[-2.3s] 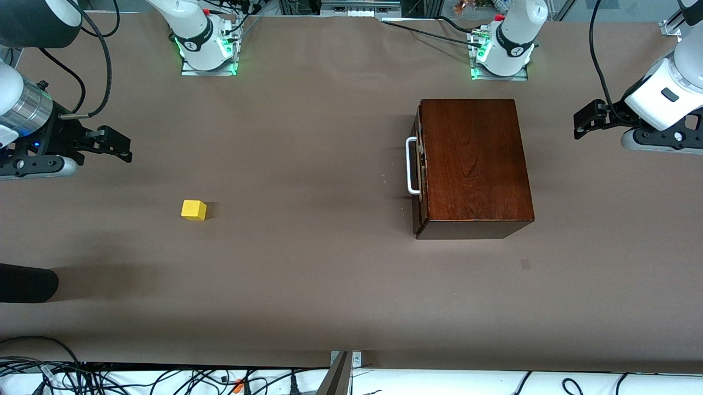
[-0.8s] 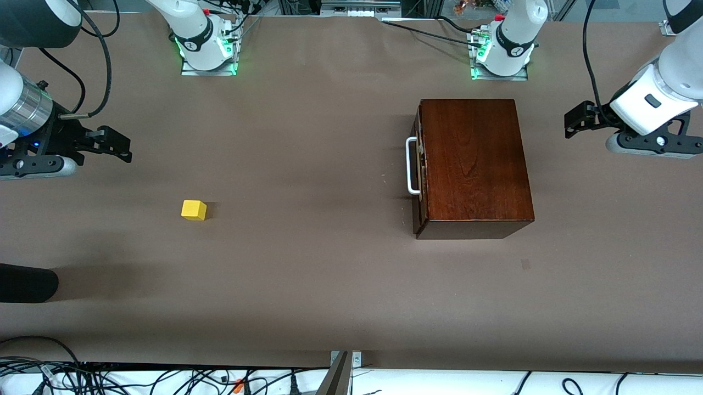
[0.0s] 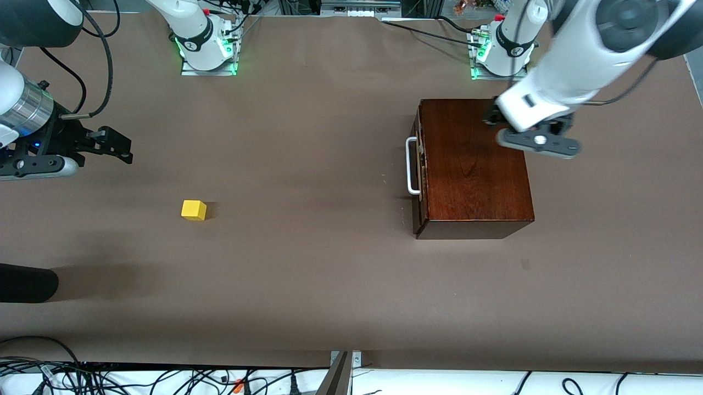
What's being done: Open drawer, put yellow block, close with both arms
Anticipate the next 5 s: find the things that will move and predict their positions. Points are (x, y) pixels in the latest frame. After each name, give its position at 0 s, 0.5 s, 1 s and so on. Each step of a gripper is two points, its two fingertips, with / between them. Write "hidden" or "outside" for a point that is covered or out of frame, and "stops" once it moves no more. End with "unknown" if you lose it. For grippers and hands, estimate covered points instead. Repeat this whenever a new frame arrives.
wooden drawer with white handle: (464, 167) (464, 167) (464, 167) (464, 167) (464, 167) (464, 167) (464, 167) (464, 167) (463, 167) (449, 167) (436, 167)
robot's left gripper: (490, 126)/(532, 135) (424, 131)/(462, 136) (390, 140)/(424, 140) (385, 151)/(416, 150) (385, 157)/(416, 156) (387, 157)/(417, 156) (386, 154)/(415, 153) (385, 153)/(414, 151) (379, 156)/(408, 154) (363, 156)/(393, 155) (345, 153)/(375, 152)

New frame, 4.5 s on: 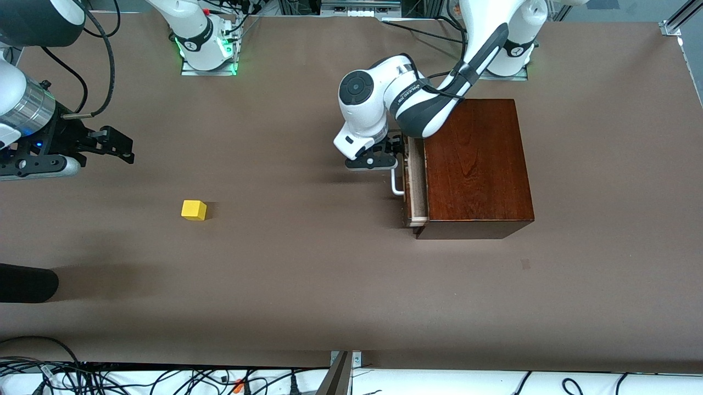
wooden drawer with white handle: (449, 167) (435, 167) (424, 167) stops
robot's left gripper: (362, 156)/(392, 155) (345, 153)/(375, 152) (338, 153)/(369, 153) (345, 146)/(377, 146) (379, 142)/(417, 141) (454, 147)/(498, 151) (539, 142)/(584, 147) (591, 132)/(636, 137) (599, 128)/(646, 132) (595, 127)/(642, 132) (592, 125)/(638, 130)
robot's right gripper: (87, 162)/(130, 160) (87, 163)/(131, 160) (88, 163)/(132, 160) (88, 163)/(132, 160) (87, 163)/(131, 160) (90, 176)/(132, 173) (132, 207)/(168, 204) (163, 206)/(194, 207) (176, 201)/(204, 203) (179, 204)/(206, 206) (181, 207)/(203, 209)

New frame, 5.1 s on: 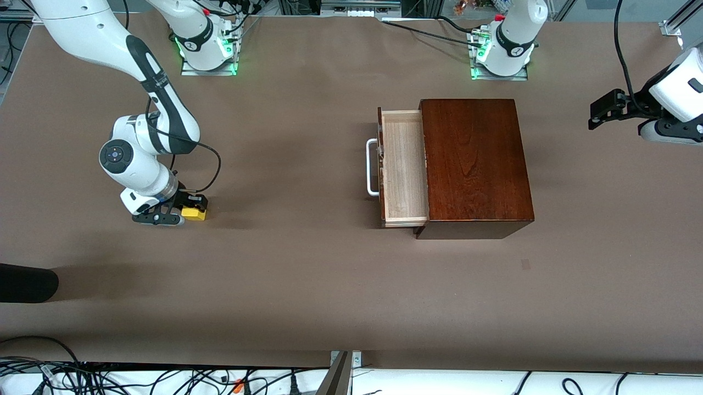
yellow block: (193, 211) (188, 214) (222, 203) (313, 166) (380, 137) (397, 136) (397, 146) (396, 155) stops
robot's right gripper: (182, 208)/(203, 209) (180, 211)/(197, 211) (203, 203)/(223, 199) (301, 166)/(318, 154) (380, 140)/(391, 125) (392, 140)/(399, 125) (395, 150)/(399, 136) (394, 162)/(395, 147) (394, 164)/(394, 150) (390, 168)/(392, 143) (375, 142)/(387, 114)

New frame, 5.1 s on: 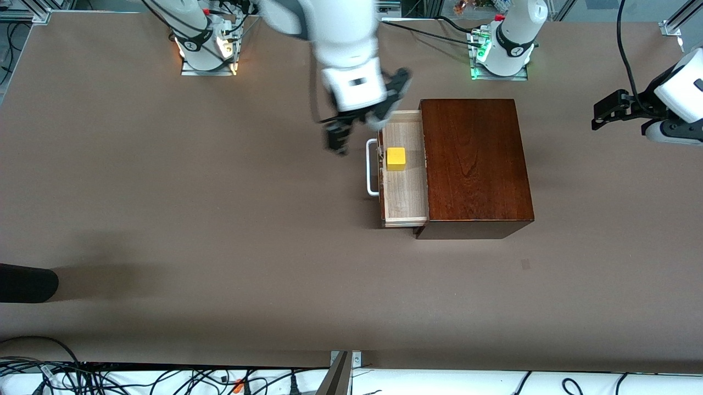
yellow block: (395, 159) (395, 159) (395, 159) (395, 159) (395, 159) (395, 159) (399, 158) (410, 158) (420, 158) (425, 158) hidden
wooden drawer with white handle: (424, 167) (424, 167) (424, 167) (424, 167) (424, 167) (424, 167) (427, 167) (438, 167) (449, 167) (456, 167) (458, 167)
robot's left gripper: (595, 125)/(641, 130) (553, 131)/(594, 140) (447, 97)/(479, 122) (370, 98)/(381, 131) (365, 135)/(365, 165) (371, 144)/(370, 173) (379, 145)/(377, 175) (390, 147)/(389, 177) (400, 153)/(400, 183) (405, 153)/(406, 184) (410, 156)/(412, 187)
robot's right gripper: (346, 151)/(365, 121) (197, 167)/(238, 140) (112, 151)/(159, 136) (98, 156)/(142, 148) (90, 154)/(135, 148) (99, 152)/(142, 146) stops

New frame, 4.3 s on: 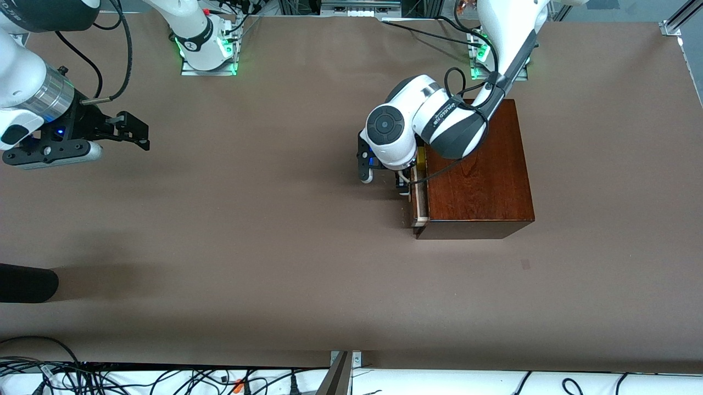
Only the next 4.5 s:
robot's left gripper: (404, 153)/(406, 184) (409, 155)/(410, 186) (410, 156)/(412, 187) (413, 157)/(416, 188) (410, 156)/(414, 186) (400, 152)/(416, 182) (440, 144)/(471, 170) (514, 151)/(556, 171) (573, 156)/(618, 163) (586, 148)/(632, 152)

